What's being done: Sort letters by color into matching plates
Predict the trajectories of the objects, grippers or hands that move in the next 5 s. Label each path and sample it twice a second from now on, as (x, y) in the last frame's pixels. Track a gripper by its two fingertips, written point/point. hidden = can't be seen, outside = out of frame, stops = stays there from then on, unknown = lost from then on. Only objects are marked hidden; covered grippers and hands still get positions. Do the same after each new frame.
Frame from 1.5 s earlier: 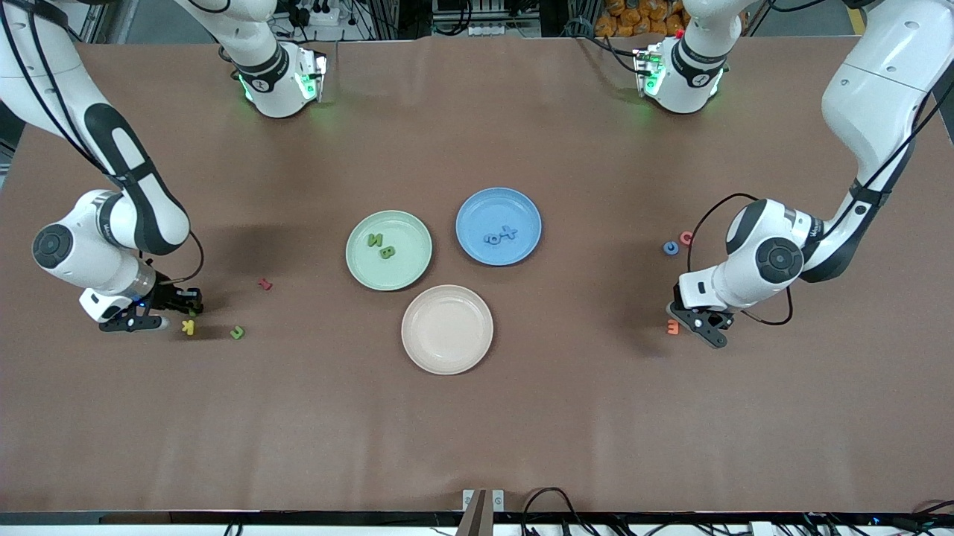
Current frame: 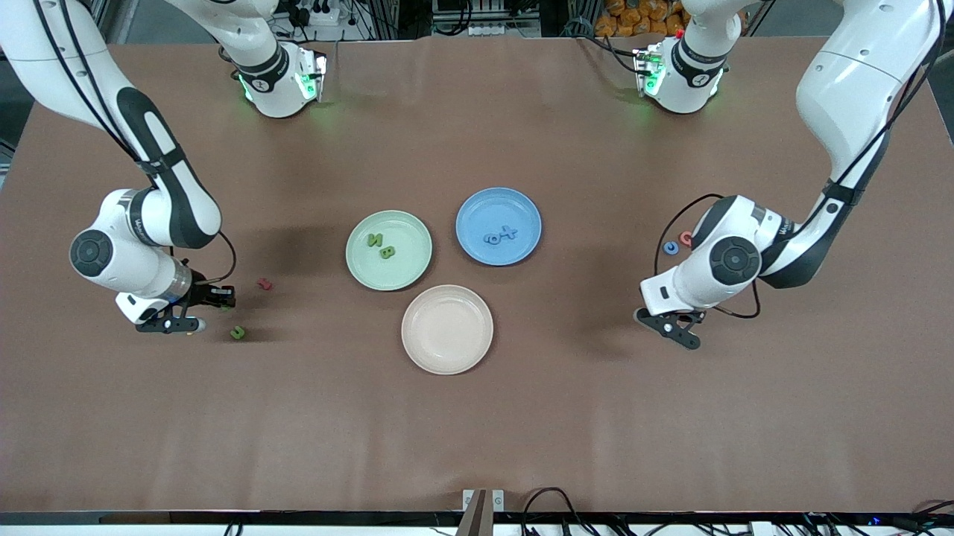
robot's left gripper: (653, 307)/(663, 313) (619, 295)/(629, 300) (590, 283)/(601, 286) (571, 274)/(583, 275) (553, 261)/(564, 261) (537, 249)/(548, 248) (521, 242)/(532, 240) (511, 237)/(522, 234) (499, 235)/(516, 230) (490, 240)/(526, 228) (491, 247)/(529, 239)
robot's right gripper: (221, 304)/(233, 303) (258, 301)/(270, 301) (311, 281)/(324, 281) (351, 261)/(364, 261) (366, 252)/(380, 251) (353, 253)/(388, 251) (311, 276)/(349, 270) (261, 298)/(299, 283) (230, 315)/(269, 300) (219, 339)/(256, 318) (226, 344)/(260, 321)

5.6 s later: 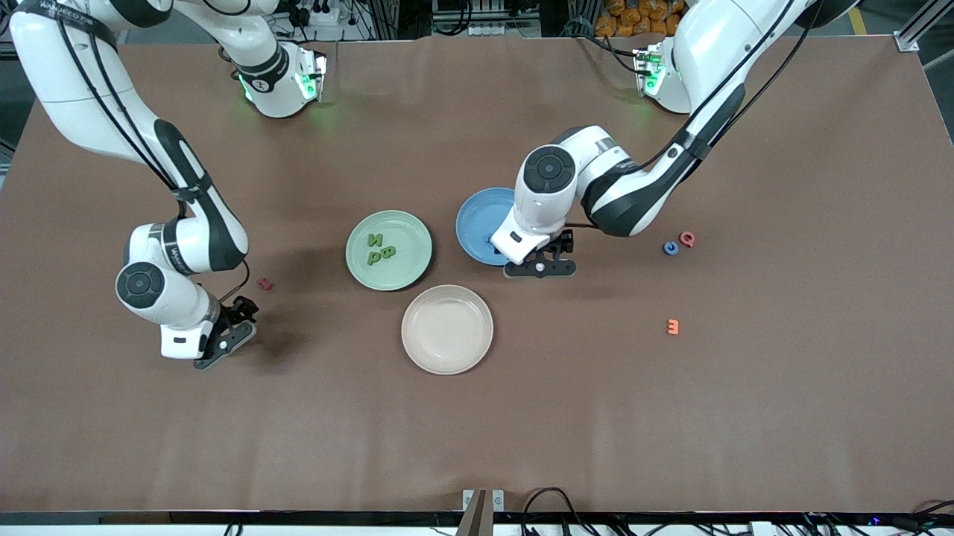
robot's left gripper: (509, 256)/(551, 254) (521, 265)/(565, 263) (546, 272)/(591, 272) (585, 271)/(632, 280) (627, 270)/(672, 289) (650, 258)/(693, 279) (643, 249)/(683, 270) (641, 242)/(678, 261) (638, 239)/(675, 257) (639, 232)/(675, 251) (649, 230)/(684, 247)
robot's right gripper: (218, 347)/(251, 321) (216, 347)/(249, 320) (221, 346)/(251, 318) (224, 347)/(254, 318) (226, 346)/(255, 318) (226, 346)/(252, 321) (228, 344)/(246, 327) (229, 343)/(242, 330) (230, 342)/(239, 333) (224, 341)/(233, 334) (217, 339)/(226, 332)

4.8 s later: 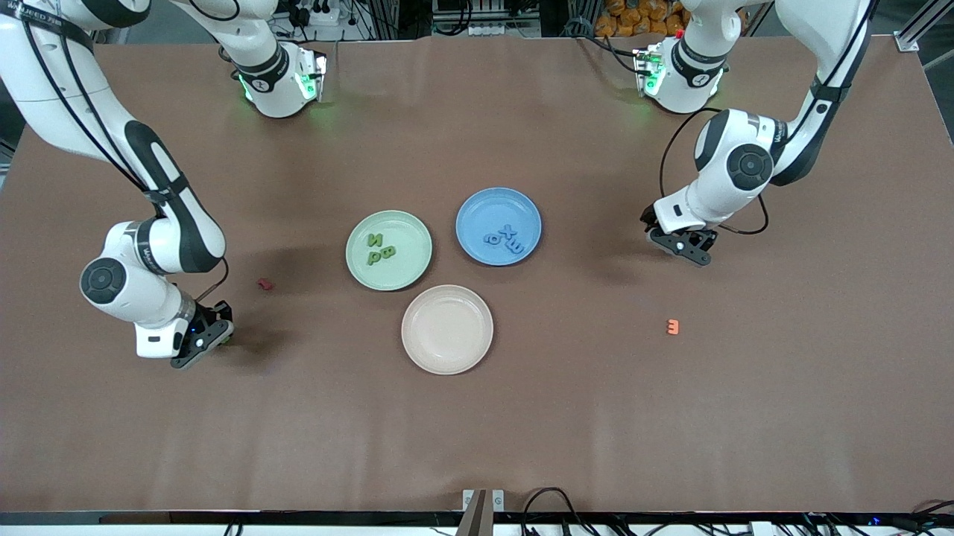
robot's left gripper: (647, 230)/(683, 248) (647, 228)/(681, 246) (658, 235)/(691, 254) (657, 241)/(685, 258) (658, 243)/(683, 258) (659, 244)/(681, 258) (663, 247)/(677, 256) (665, 249)/(677, 257) (663, 255)/(675, 263) (644, 257)/(657, 264) (605, 251)/(619, 258)
robot's right gripper: (219, 342)/(228, 334) (216, 334)/(225, 327) (230, 322)/(241, 318) (263, 315)/(274, 314) (304, 304)/(315, 304) (353, 282)/(364, 282) (375, 268)/(386, 267) (364, 265)/(392, 262) (322, 279)/(362, 274) (253, 302)/(293, 297) (190, 310)/(232, 308)

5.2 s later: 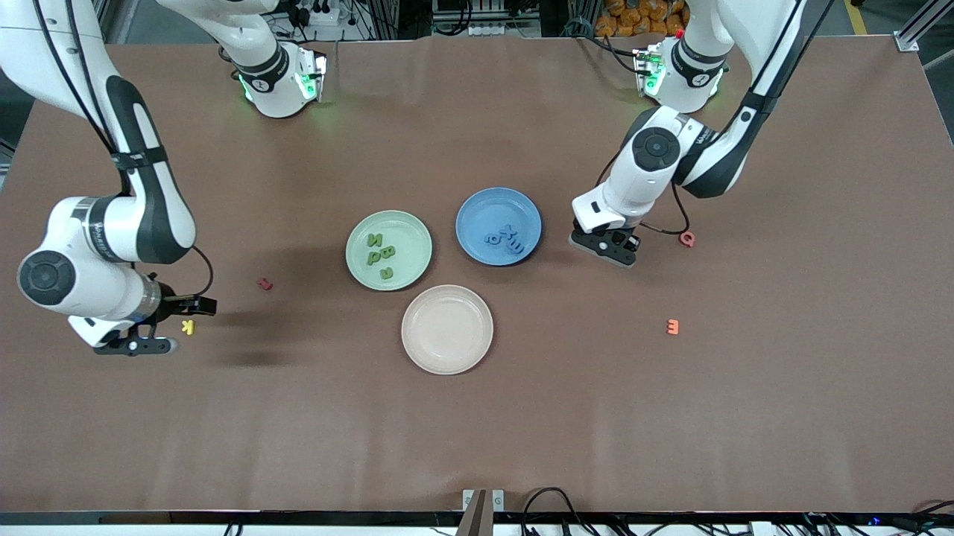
robot's left gripper: (587, 248)/(601, 255) (557, 242)/(572, 247) (528, 234)/(542, 239) (506, 223)/(519, 227) (499, 225)/(513, 229) (495, 227)/(511, 232) (490, 228)/(519, 235) (500, 238)/(540, 246) (538, 251)/(583, 257) (585, 260)/(632, 266) (634, 265)/(685, 267)
robot's right gripper: (168, 312)/(211, 311) (123, 316)/(170, 319) (95, 296)/(145, 300) (61, 261)/(117, 265) (30, 215)/(93, 220) (3, 195)/(66, 201) (10, 194)/(73, 199) (12, 208)/(75, 213) stops

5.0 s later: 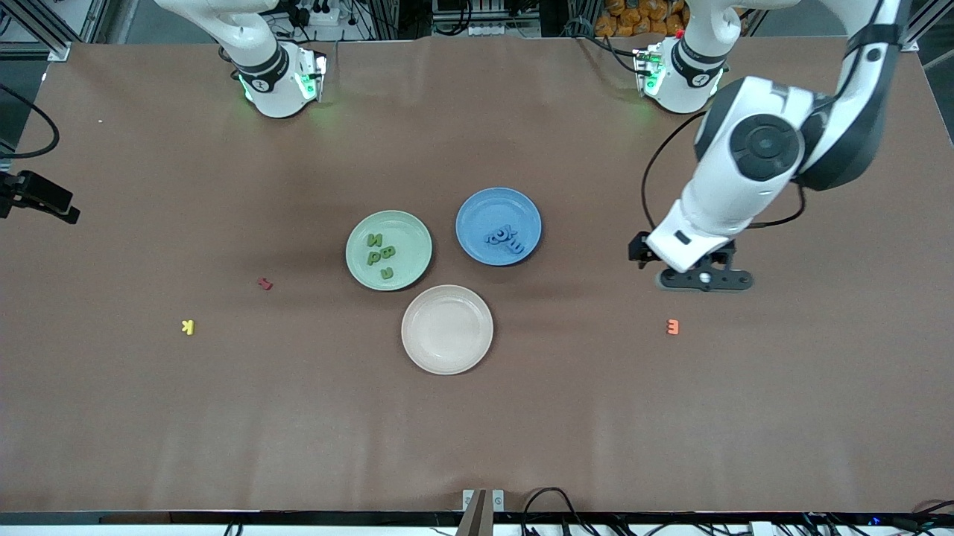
robot's left gripper: (640, 265)/(691, 266) (689, 256)/(744, 256) (744, 241)/(805, 244) (777, 226)/(840, 226) (800, 210)/(864, 209) (821, 208)/(887, 205) (816, 210)/(882, 208) (813, 219)/(879, 217) (826, 219)/(892, 218) (828, 218)/(894, 216) (820, 210)/(886, 208)

